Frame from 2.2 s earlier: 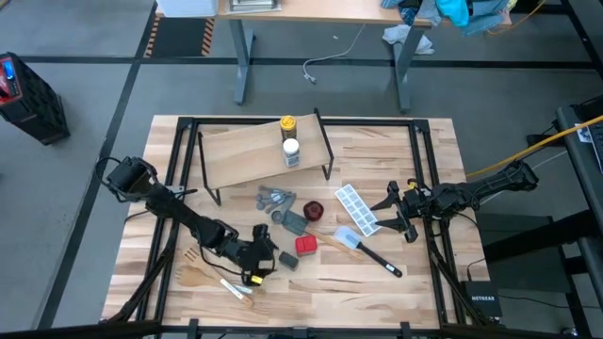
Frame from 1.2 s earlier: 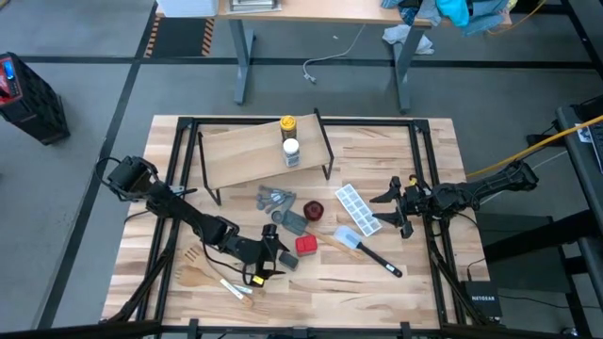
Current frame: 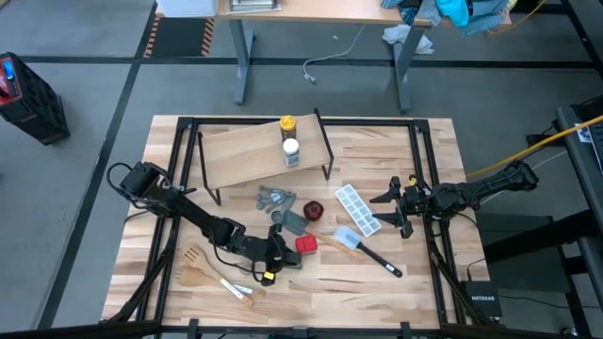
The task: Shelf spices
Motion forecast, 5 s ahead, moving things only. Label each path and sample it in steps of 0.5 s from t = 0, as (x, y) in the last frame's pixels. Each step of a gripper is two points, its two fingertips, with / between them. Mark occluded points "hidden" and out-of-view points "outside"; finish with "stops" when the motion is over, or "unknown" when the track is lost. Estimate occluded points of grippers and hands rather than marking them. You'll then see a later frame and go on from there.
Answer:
black spice tin: (292, 261) (285, 235) (267, 180) (260, 147) (257, 142) stops
robot's left gripper: (297, 257)/(296, 264) (297, 238)/(296, 245) (270, 169)/(272, 176) (260, 142)/(262, 148) (256, 135)/(258, 140) (260, 137)/(261, 142) (262, 129)/(265, 139) (254, 115)/(258, 127) (234, 154)/(234, 165) (244, 184)/(243, 197) (275, 217)/(277, 230)
robot's right gripper: (372, 215)/(369, 202) (370, 209)/(370, 196) (370, 202)/(371, 189) (370, 202)/(371, 189) (370, 202)/(371, 189) (370, 203)/(371, 190) (370, 203)/(371, 190) (370, 203)/(371, 190) (370, 203)/(371, 190) (370, 203)/(371, 190) (370, 209)/(370, 196)

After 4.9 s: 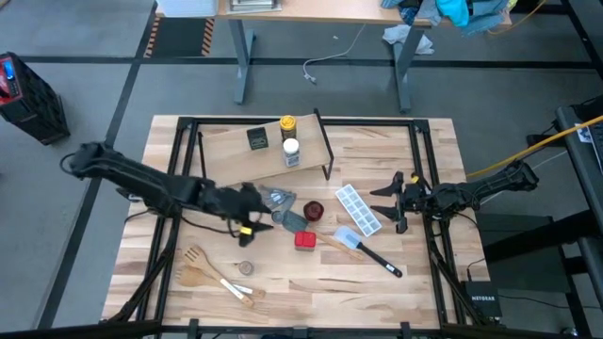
red-lidded spice container: (305, 241) (305, 241) (306, 241) (308, 242) (310, 243) (312, 245) (314, 247) (313, 246) (308, 241) (285, 197) (272, 163)
robot's left gripper: (271, 211)/(272, 225) (278, 233)/(281, 246) (287, 235)/(288, 249) (297, 236)/(297, 250) (303, 234)/(303, 248) (306, 235)/(306, 250) (314, 243)/(312, 257) (316, 246)/(315, 256) (309, 237)/(309, 247) (283, 191)/(286, 201) (266, 160)/(270, 169)

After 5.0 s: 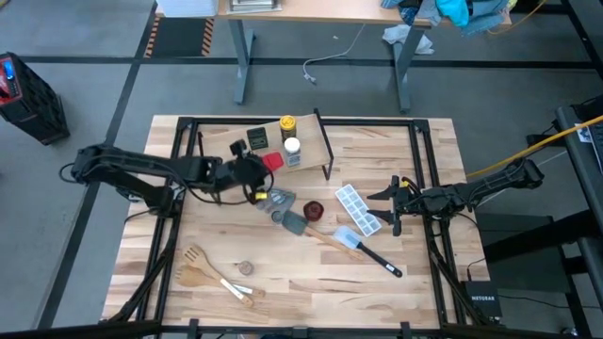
red-lidded spice container: (272, 163) (271, 156) (271, 153) (270, 156) (267, 156) stops
robot's left gripper: (266, 160)/(270, 169) (266, 155)/(269, 165) (266, 153)/(269, 162) (267, 156)/(271, 167) (263, 153)/(268, 164) (263, 152)/(267, 162) (262, 152)/(266, 163) stops

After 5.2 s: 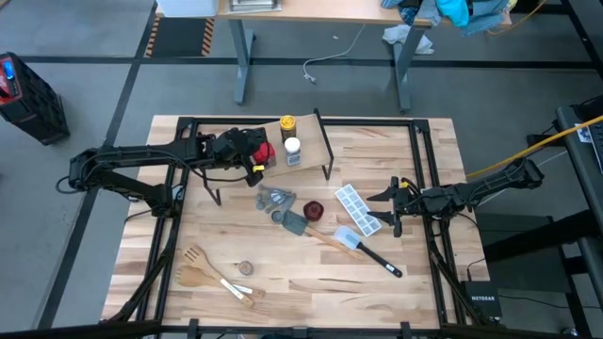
small glass shaker: (246, 268) (246, 268) (246, 268) (246, 268) (246, 268) (246, 268) (246, 268) (246, 268) (247, 261) (248, 248) (246, 213)
robot's left gripper: (257, 147)/(267, 164) (257, 144)/(266, 162) (242, 161)/(249, 179) (240, 208)/(245, 228) (239, 247)/(244, 268) (239, 259)/(246, 278) (245, 263)/(252, 282) (250, 256)/(258, 274) (256, 254)/(260, 263) (258, 245)/(263, 255) (252, 205)/(256, 215)

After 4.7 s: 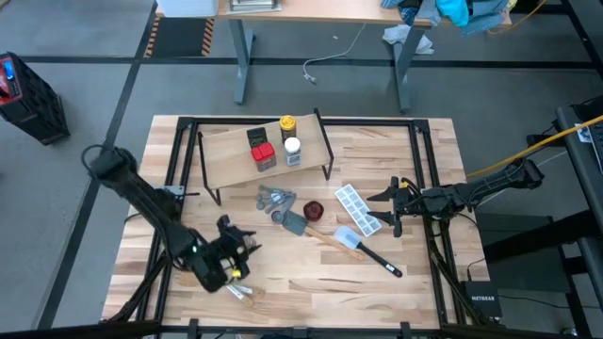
small glass shaker: (249, 243) (244, 195) (239, 169) hidden hidden hidden hidden (236, 167) stops
robot's left gripper: (257, 234)/(262, 244) (251, 188)/(255, 198) (245, 165)/(249, 175) (244, 160)/(248, 169) (247, 161)/(251, 170) (245, 158)/(251, 171) (239, 150)/(245, 164) (212, 156)/(216, 170) (233, 175)/(232, 190) (239, 193)/(236, 209) (240, 204)/(235, 221)

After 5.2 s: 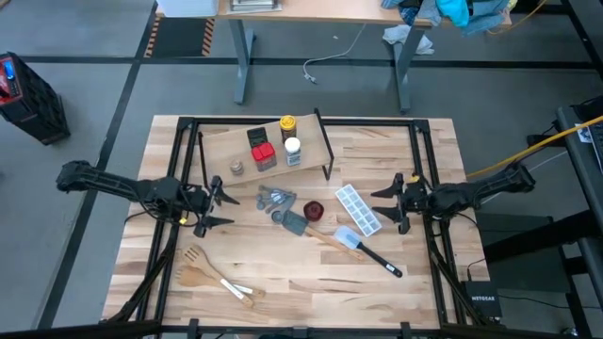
robot's left gripper: (241, 205)/(236, 222) (241, 207)/(236, 223) (242, 199)/(239, 215) (242, 199)/(239, 215) (242, 199)/(239, 215) (239, 198)/(237, 214) (234, 193)/(232, 210) stops
robot's right gripper: (371, 209)/(370, 196) (375, 205)/(374, 192) (375, 203)/(374, 190) (373, 189)/(375, 178) stops

